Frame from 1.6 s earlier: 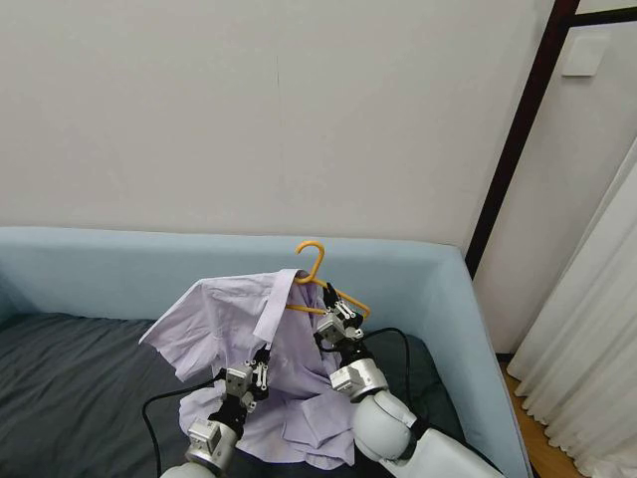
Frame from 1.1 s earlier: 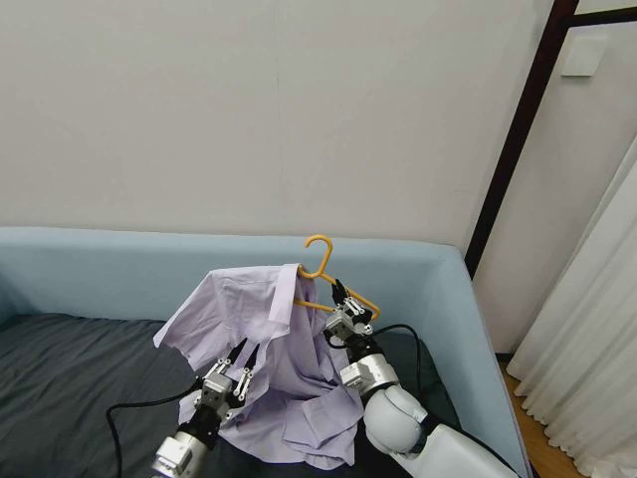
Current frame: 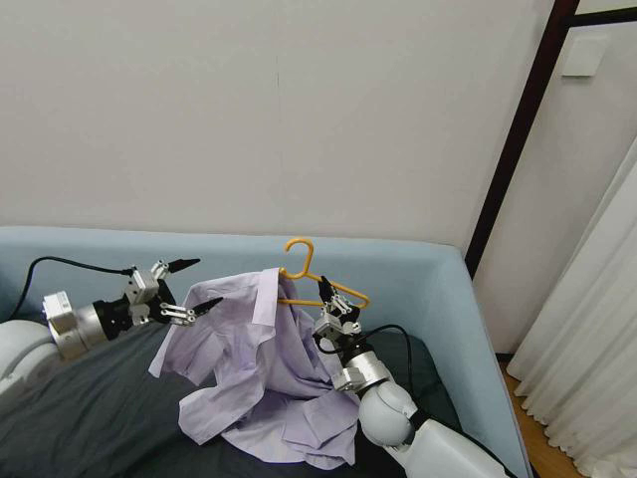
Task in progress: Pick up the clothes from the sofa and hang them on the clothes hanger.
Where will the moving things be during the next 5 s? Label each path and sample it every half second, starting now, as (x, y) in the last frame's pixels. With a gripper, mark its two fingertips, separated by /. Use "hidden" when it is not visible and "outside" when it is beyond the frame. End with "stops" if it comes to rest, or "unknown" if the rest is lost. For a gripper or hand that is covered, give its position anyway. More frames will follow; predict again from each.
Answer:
orange plastic hanger: (296, 283) (289, 283) (286, 281) (289, 279) (293, 279) (293, 275) (304, 270) (309, 270) (305, 270) stops
robot's left gripper: (201, 265)/(223, 299) (198, 271)/(211, 305) (224, 260)/(231, 293) (247, 275)/(249, 297) (252, 289)/(252, 292) (254, 283)/(254, 286) (256, 277)/(256, 280) (267, 276)/(267, 278) (260, 277)/(260, 279) stops
robot's right gripper: (325, 281)/(324, 282) (314, 281)/(313, 282) (313, 280)/(312, 281) (316, 277)/(315, 278) (320, 275)/(319, 276) (322, 271)/(313, 277) (334, 333)/(308, 353) (361, 345)/(334, 364) (338, 345)/(317, 367) (337, 338)/(326, 347) (339, 342)/(339, 342)

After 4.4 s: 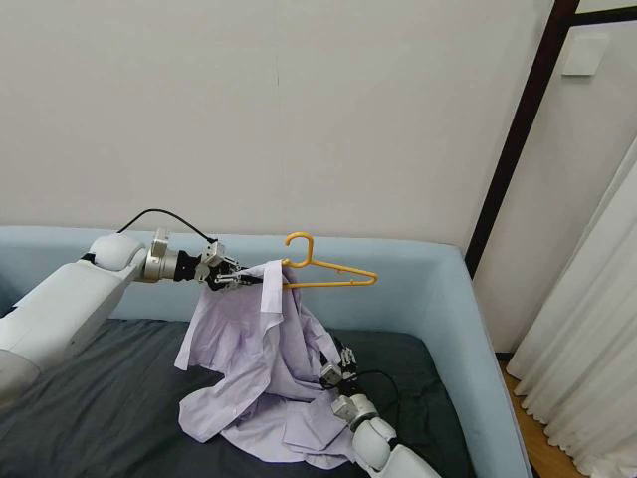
lavender short-sleeved shirt: (266, 365) (268, 366) (275, 363) (295, 349) (307, 336) (318, 323) (323, 319) (320, 331) (326, 326) (329, 320) (330, 322)
orange plastic hanger: (303, 270) (303, 271) (305, 269) (308, 264) (310, 257) (313, 251) (311, 255) (318, 245) (325, 233) (331, 225) (337, 229)
robot's left gripper: (261, 277)/(261, 279) (261, 279)/(261, 281) (263, 277)/(263, 279) (267, 272)/(267, 274) (269, 274)/(269, 277) (269, 258)/(270, 261) (266, 263)/(266, 265) (278, 258)/(279, 260) (283, 250)/(283, 252) (288, 240)/(289, 242) (299, 248)/(299, 251)
robot's right gripper: (336, 340)/(324, 352) (339, 340)/(338, 341) (357, 323)/(357, 323) (405, 264)/(405, 264) (432, 240)/(432, 240) (426, 230)/(426, 230) (448, 204)/(448, 204) (387, 277)/(387, 277) (402, 315)/(396, 318) (401, 284)/(375, 300) (384, 261)/(346, 271)

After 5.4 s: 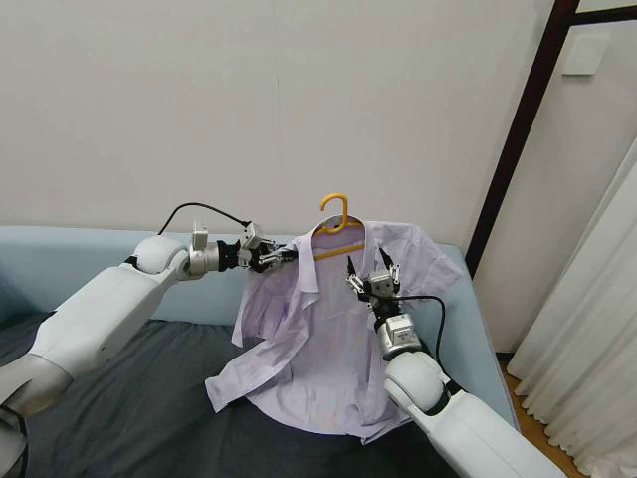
orange plastic hanger: (341, 235) (342, 237) (341, 238) (340, 239) (340, 232) (344, 228) (352, 233) (356, 242) stops
robot's left gripper: (300, 251)/(301, 253) (301, 252)/(301, 255) (300, 252)/(301, 254) (296, 250)/(297, 252) (296, 242)/(297, 245) (297, 232)/(297, 234) (305, 231)/(305, 234) (314, 239)/(313, 241) (306, 237)/(306, 239) (310, 240)/(309, 242) (311, 224)/(309, 236)
robot's right gripper: (379, 251)/(352, 258) (372, 249)/(364, 251) (355, 255)/(355, 255) (357, 265)/(357, 265) (354, 279)/(342, 292) (418, 227)/(400, 254) (442, 234)/(422, 261) (421, 249)/(403, 276) (401, 250)/(388, 271) (399, 265)/(395, 274) (396, 271)/(395, 274)

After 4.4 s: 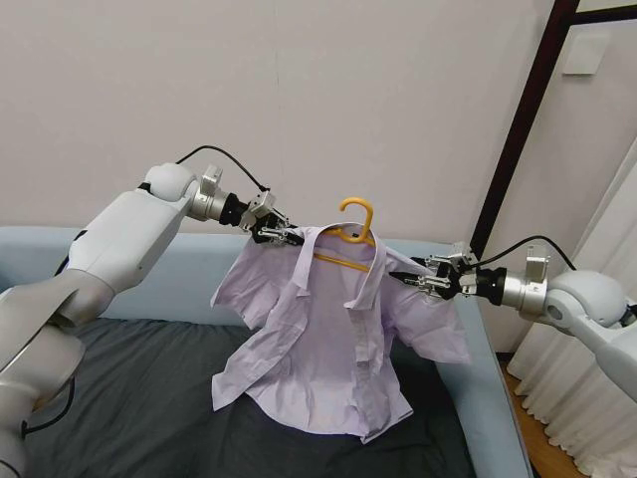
lavender short-sleeved shirt: (337, 327) (337, 325) (334, 324) (323, 321) (331, 300) (356, 268) (328, 250) (300, 233) (302, 224) (303, 231) (300, 230)
orange plastic hanger: (354, 247) (354, 245) (350, 243) (337, 238) (343, 206) (344, 174) (314, 142) (287, 118) (288, 110) (286, 115) (286, 119)
robot's left gripper: (309, 240)/(309, 242) (313, 228)/(311, 238) (272, 196)/(275, 222) (204, 210)/(228, 221) (209, 266)/(241, 263) (251, 290)/(283, 292) (265, 284)/(298, 286) (256, 259)/(285, 259) (245, 234)/(268, 234) (265, 198)/(286, 202) (284, 177)/(292, 178)
robot's right gripper: (399, 263)/(394, 273) (396, 272)/(395, 274) (392, 263)/(391, 265) (370, 269)/(368, 270) (370, 229)/(368, 229) (383, 197)/(380, 198) (348, 159)/(346, 160) (334, 130)/(331, 130) (335, 128)/(332, 129) (330, 135)/(327, 136) (331, 139)/(328, 139)

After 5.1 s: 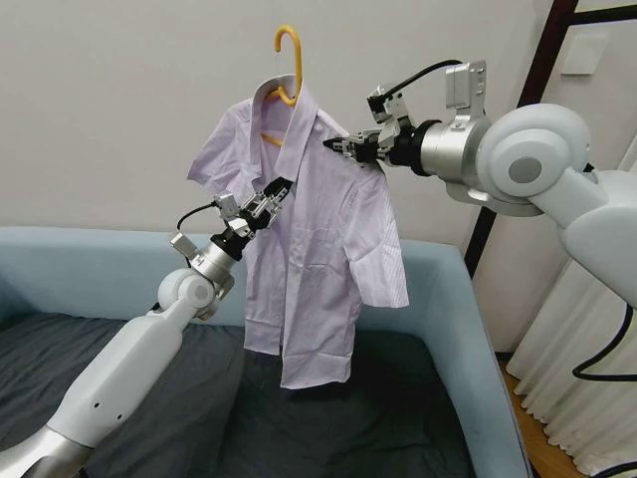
lavender short-sleeved shirt: (300, 229) (302, 224) (313, 235) (324, 232) (349, 230) (379, 232) (447, 226) (507, 184) (544, 169) (549, 193) (545, 195)
orange plastic hanger: (287, 119) (293, 119) (296, 123) (311, 121) (336, 120) (374, 121) (463, 106) (543, 60) (596, 41) (609, 61) (601, 66)
robot's left gripper: (285, 177)/(291, 178) (276, 157)/(276, 157) (280, 190)/(280, 190) (258, 214)/(270, 219) (200, 319)/(234, 319) (195, 326)/(230, 328) (217, 329)/(251, 329) (217, 334)/(251, 334) (230, 334)/(263, 333) (222, 333)/(255, 332) (219, 334)/(251, 331)
robot's right gripper: (332, 138)/(330, 139) (337, 139)/(334, 140) (338, 140)/(335, 141) (357, 140)/(354, 141) (376, 137)/(373, 138) (415, 147)/(412, 148) (501, 113)/(497, 114) (572, 70)/(567, 70) (624, 80)/(619, 81) (633, 107)/(628, 107) (617, 111)/(612, 111)

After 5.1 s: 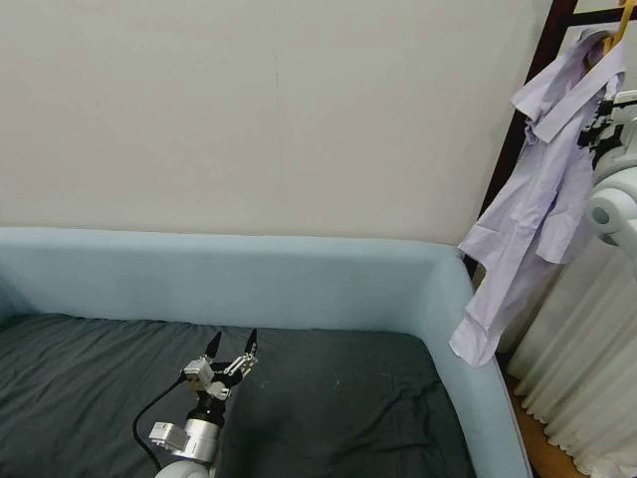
lavender short-sleeved shirt: (543, 194) (534, 188) (528, 183) (526, 179) (530, 183) stops
orange plastic hanger: (598, 66) (584, 63) (575, 61) (574, 62) (577, 68) (570, 73) (582, 72) (578, 73) (576, 74) stops
robot's left gripper: (220, 334)/(252, 331) (221, 338)/(253, 335) (217, 339)/(248, 335) (214, 337)/(245, 332) (213, 338)/(244, 332) (211, 338)/(243, 332) (215, 337)/(246, 331) (213, 340)/(244, 333) (215, 345)/(248, 338) (208, 343)/(246, 338) (190, 380)/(236, 373)
robot's right gripper: (613, 107)/(607, 108) (592, 94)/(587, 94) (578, 89)/(574, 89) (580, 84)/(576, 85) (579, 95)/(575, 95) (576, 97)/(572, 97) (584, 98)/(580, 98) (581, 87)/(567, 86) (591, 67)/(546, 64) (493, 195)/(456, 197) (487, 336)/(443, 338)

